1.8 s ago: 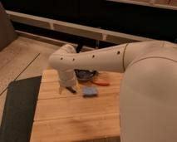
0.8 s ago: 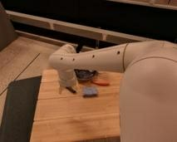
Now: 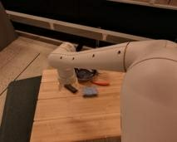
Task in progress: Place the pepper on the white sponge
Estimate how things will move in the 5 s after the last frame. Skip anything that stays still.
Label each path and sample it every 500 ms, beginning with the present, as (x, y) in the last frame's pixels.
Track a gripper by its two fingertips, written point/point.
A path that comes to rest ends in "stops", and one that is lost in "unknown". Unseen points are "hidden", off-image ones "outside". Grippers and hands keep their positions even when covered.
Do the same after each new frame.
robot's right gripper: (62, 91)/(79, 89) (62, 77)/(79, 74) (68, 81)/(85, 77) (89, 76)/(103, 70) (91, 76)/(106, 70) (98, 75)/(111, 69) (96, 75)/(108, 69) (99, 86)/(109, 78) (101, 90)/(111, 81) (100, 89)/(108, 79) (102, 86)/(105, 73)

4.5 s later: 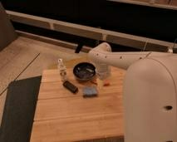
robot's right gripper: (100, 89)/(108, 79) (102, 86)/(105, 73) (105, 83)/(107, 71) (104, 85)/(106, 74) (103, 88)/(105, 78) (103, 88)/(104, 78) (102, 89)/(102, 78) (102, 89)/(100, 78) (99, 89)/(98, 81) (100, 85)/(99, 84) (102, 84)/(102, 83)

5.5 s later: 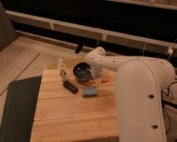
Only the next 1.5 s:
red chili pepper: (99, 81) (92, 85) (89, 88) (89, 90)
robot's right gripper: (96, 84)/(95, 83) (89, 88)/(88, 87) (87, 93)/(86, 89) (88, 98)/(85, 86)

